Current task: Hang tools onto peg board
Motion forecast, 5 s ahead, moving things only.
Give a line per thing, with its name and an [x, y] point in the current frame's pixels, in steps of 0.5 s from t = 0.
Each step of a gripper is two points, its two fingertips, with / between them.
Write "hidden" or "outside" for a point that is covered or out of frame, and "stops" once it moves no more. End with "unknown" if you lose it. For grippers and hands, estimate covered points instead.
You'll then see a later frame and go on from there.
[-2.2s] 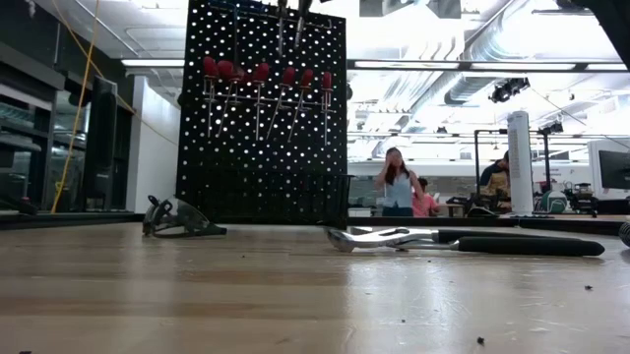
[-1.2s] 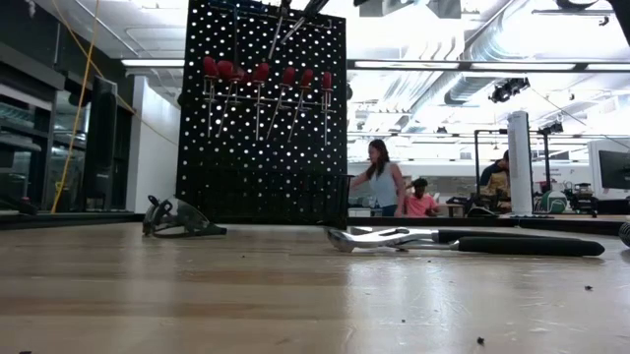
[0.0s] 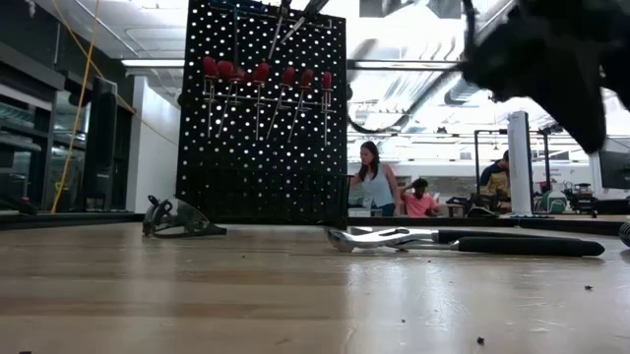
black-handled screwdriver: [626, 234] [625, 235] [624, 235] [623, 236] [621, 235] [584, 206] hidden [326, 6] [346, 3] [340, 4] [319, 2]
robot's right gripper: [602, 149]/outside [593, 192]/outside [603, 238]/outside [615, 235]/outside [618, 275]/outside [618, 255]/outside [386, 6]/[390, 10] outside outside outside outside

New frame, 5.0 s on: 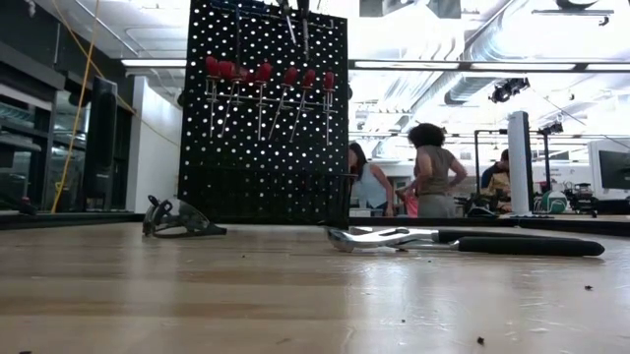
robot's left gripper: outside outside outside outside outside outside outside outside outside [170, 9]/outside [171, 44]/outside
robot's right gripper: outside outside outside [312, 3]/[322, 11] [311, 9]/[323, 18] [311, 3]/[322, 12] [317, 10]/[329, 18] outside/[340, 4] outside/[383, 8] [451, 76]/[447, 96] [443, 211]/[429, 210]

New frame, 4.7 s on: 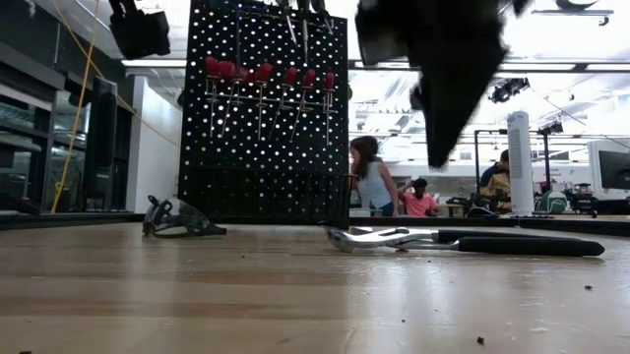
black-handled pliers: [465, 242] [465, 242] [465, 242] [464, 242] [478, 224] [407, 136] [300, 89] [299, 116] [295, 144] [286, 172] [278, 185]
robot's left gripper: [162, 36]/outside [172, 45]/outside [168, 42]/outside [167, 44]/outside [163, 20]/outside outside outside stops
robot's right gripper: [440, 154]/[435, 165] [438, 225]/[426, 223] [429, 249]/[416, 247] [437, 292]/[434, 290] [447, 224]/[446, 224] [385, 103]/[385, 103] [295, 69]/[295, 69] [328, 104]/[328, 104] [315, 125]/[315, 125] [299, 168]/[300, 170] [289, 152]/[292, 160]

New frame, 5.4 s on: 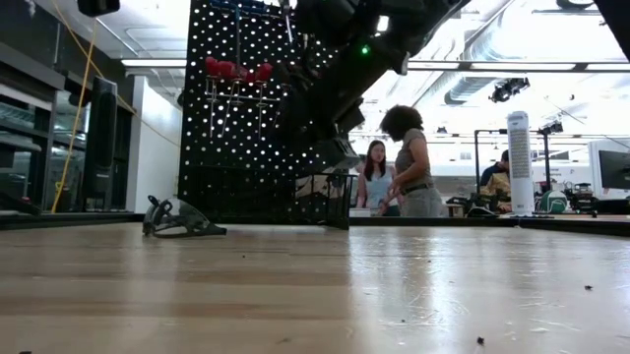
ratchet wrench: hidden hidden hidden hidden hidden hidden hidden hidden hidden [289, 113] [265, 148]
robot's left gripper: outside outside outside [144, 15]/outside [147, 59]/[138, 6] [155, 59]/[155, 6] [159, 62]/[162, 11] [175, 44]/outside outside outside outside
robot's right gripper: [276, 148]/[281, 157] [282, 145]/[288, 153] [319, 114]/[329, 122] [424, 98]/[433, 103] outside outside outside outside [423, 111]/[426, 114] [302, 120]/[303, 122] [285, 140]/[289, 151]

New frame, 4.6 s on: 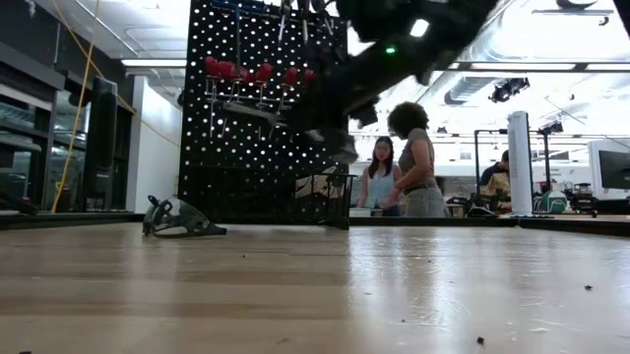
ratchet wrench: [273, 120] [262, 159] [251, 194] stops
safety glasses: [183, 217] [183, 217] [183, 217] [183, 217] [180, 202] [177, 186] [262, 39] [270, 81] [252, 122] [239, 144] [245, 140]
robot's left gripper: outside outside outside [155, 51]/[136, 10] [178, 177]/[148, 181] [158, 213]/[156, 214] [278, 7]/[278, 7] [263, 27]/[263, 27] [226, 87]/[226, 87] [226, 101]/[227, 95] [250, 98]/[254, 79]
robot's right gripper: [289, 126]/[289, 128] [283, 133]/[287, 148] [261, 113]/[276, 135] [330, 70]/[352, 89] [417, 41]/[438, 56] [429, 36]/[450, 51] [456, 31]/[477, 45] [458, 26]/[478, 40] stops

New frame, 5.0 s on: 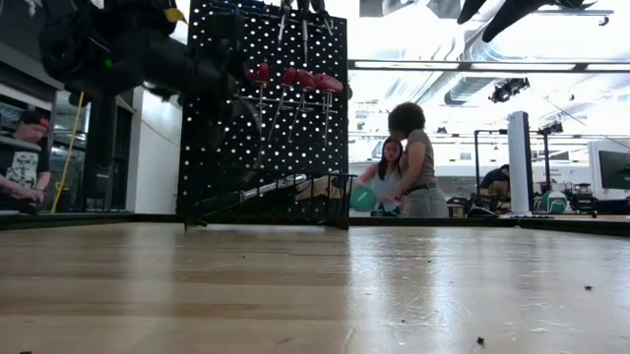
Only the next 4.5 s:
safety glasses: [245, 140] [268, 140] [292, 160] [288, 173] [284, 187] [282, 195] stops
robot's left gripper: [250, 98]/[254, 79] [270, 92]/[279, 73] [292, 105]/[307, 95] [264, 81]/[275, 74] outside [166, 13]/[166, 13] [151, 63]/[151, 63] [159, 70]/[159, 70] stops
robot's right gripper: [459, 27]/[480, 42] [459, 27]/[480, 41] [459, 27]/[480, 41] [460, 26]/[481, 41] [503, 31]/[505, 33] outside outside [450, 48]/[450, 48] [474, 102]/[474, 102] [483, 151]/[483, 151]

